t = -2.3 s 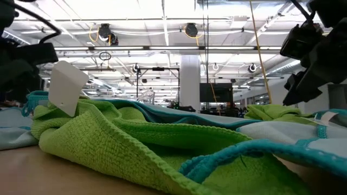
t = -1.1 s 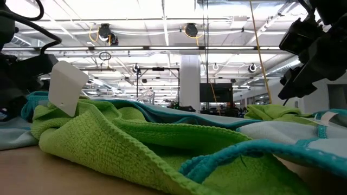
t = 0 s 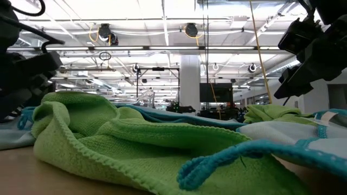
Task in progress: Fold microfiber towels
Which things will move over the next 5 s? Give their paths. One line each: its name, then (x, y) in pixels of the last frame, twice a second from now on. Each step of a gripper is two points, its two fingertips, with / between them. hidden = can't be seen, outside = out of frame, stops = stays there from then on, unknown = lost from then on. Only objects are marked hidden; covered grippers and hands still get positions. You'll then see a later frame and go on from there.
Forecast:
gray towel with teal trim: (138, 119) (138, 119) (138, 119) (138, 119) (134, 116) (127, 110) (124, 108) (124, 106) (124, 106) (125, 105) (127, 105)
robot's left gripper: (68, 115)/(66, 119) (71, 81)/(64, 84) (51, 96)/(33, 103) (46, 118)/(27, 133) (42, 120)/(41, 121) (63, 79)/(63, 79) (71, 80)/(70, 80) (73, 71)/(72, 71) (73, 70)/(73, 70) (83, 66)/(77, 65) (69, 85)/(57, 90)
robot's right gripper: (289, 85)/(278, 95) (289, 84)/(278, 95) (289, 84)/(278, 95) (289, 84)/(278, 96) (277, 81)/(270, 91) (209, 53)/(208, 61) (99, 43)/(110, 47) (78, 58)/(91, 62) (86, 68)/(93, 70) (102, 71)/(102, 71) (109, 70)/(110, 70)

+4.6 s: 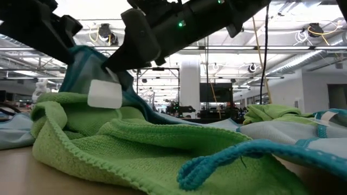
gray towel with teal trim: (126, 105) (128, 105) (128, 106) (128, 106) (127, 107) (124, 108) (124, 109) (124, 109) (124, 110) (124, 110) (135, 96)
gray towel with teal trim: (19, 132) (19, 132) (19, 132) (19, 132) (19, 132) (19, 132) (19, 132) (19, 132) (19, 132) (19, 132) (24, 120)
robot's left gripper: (82, 65)/(72, 64) (67, 91)/(55, 97) (62, 111)/(54, 119) (61, 116)/(59, 119) (60, 116)/(60, 116) (60, 116)/(60, 116) (59, 117)/(59, 117) (59, 117)/(59, 117) (59, 117)/(59, 117) (59, 117)/(59, 117) (64, 110)/(64, 110)
robot's right gripper: (105, 70)/(105, 70) (110, 71)/(110, 71) (112, 73)/(112, 73) (112, 73)/(112, 73) (111, 73)/(115, 73) (95, 55)/(103, 52) (75, 32)/(81, 26) (48, 73)/(51, 62) (60, 97)/(57, 84) (67, 97)/(64, 88) (70, 75)/(70, 74)

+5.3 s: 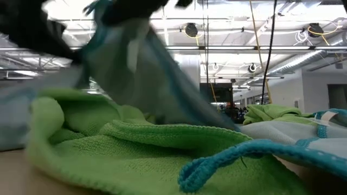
gray towel with teal trim: (145, 81) (176, 70) (191, 84) (190, 82) (190, 77) (190, 77) (191, 77) (191, 77) (189, 75) (179, 70) (169, 66)
green microfiber towel: (147, 151) (145, 146) (149, 148) (147, 149) (158, 150) stops
gray towel with teal trim: (30, 108) (43, 92) (31, 127) (29, 126) (24, 128) stops
robot's left gripper: (84, 60)/(83, 60) (94, 12)/(94, 11) (96, 64)/(95, 65) (53, 139)/(52, 142) (86, 67)/(82, 65) (127, 63)/(125, 69) (150, 78)/(156, 88) (155, 84)/(159, 88) (146, 59)/(147, 59) outside outside
robot's right gripper: (107, 21)/(107, 21) outside (177, 17)/(177, 17) (179, 15)/(179, 15) (184, 6)/(184, 6) (184, 9)/(184, 9) (185, 11)/(185, 11) (185, 11)/(185, 11) (186, 14)/(186, 14) outside outside

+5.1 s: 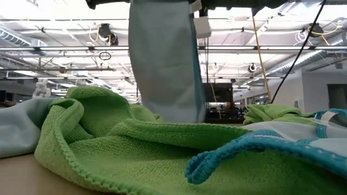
gray towel with teal trim: (167, 65) (175, 63) (181, 62) (176, 66) (179, 79) (183, 83) (180, 93) (183, 105) (184, 110) (180, 116) (179, 119)
robot's left gripper: outside outside outside outside (136, 36)/(136, 36) (141, 35)/(141, 35) (144, 55)/(144, 54) (152, 80)/(152, 80) (155, 86)/(156, 86) (155, 90)/(157, 90) (156, 86)/(161, 86)
robot's right gripper: outside outside outside outside (208, 38)/(208, 38) (212, 27)/(212, 27) (204, 54)/(204, 54) (206, 77)/(206, 77) (209, 87)/(209, 87) (211, 91)/(213, 93) (210, 89)/(212, 92)

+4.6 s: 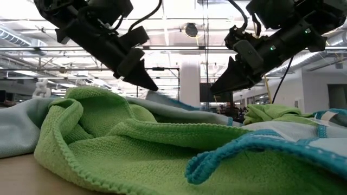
robot's left gripper: (156, 90)/(158, 90) (157, 86)/(161, 87) (167, 76)/(169, 73) (159, 87)/(160, 86) (151, 76)/(146, 78) (152, 69)/(150, 71) (144, 65)/(134, 71) (144, 94)/(135, 102) (137, 101)/(129, 108) (137, 102)/(129, 108) (140, 108)/(133, 115)
robot's right gripper: (211, 91)/(213, 93) (209, 88)/(212, 91) (204, 115)/(205, 114) (222, 125)/(222, 125) (221, 90)/(221, 90) (226, 88)/(229, 89) (232, 75)/(229, 80) (227, 75)/(225, 80) stops

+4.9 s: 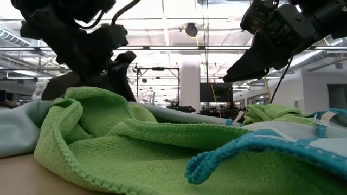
gray towel with teal trim: (179, 120) (183, 118) (187, 116) (190, 114) (194, 115) (197, 115) (203, 109) (206, 107) (210, 103) (210, 102) (207, 105)
robot's left gripper: (137, 107)/(129, 114) (145, 107)/(139, 114) (154, 100)/(154, 100) (158, 101)/(158, 101) (158, 101)/(158, 101) (158, 102)/(158, 102) (154, 95)/(154, 95) (170, 86)/(170, 86) (170, 79)/(170, 79) (177, 69)/(177, 69) (160, 98)/(159, 98)
robot's right gripper: (227, 75)/(225, 80) (226, 73)/(224, 79) (237, 92)/(233, 95) (212, 114)/(211, 105) (213, 121)/(213, 115) (220, 131)/(220, 131) (235, 93)/(235, 93) (240, 103)/(240, 103) (246, 102)/(246, 102) (240, 102)/(240, 102) (227, 102)/(227, 102)

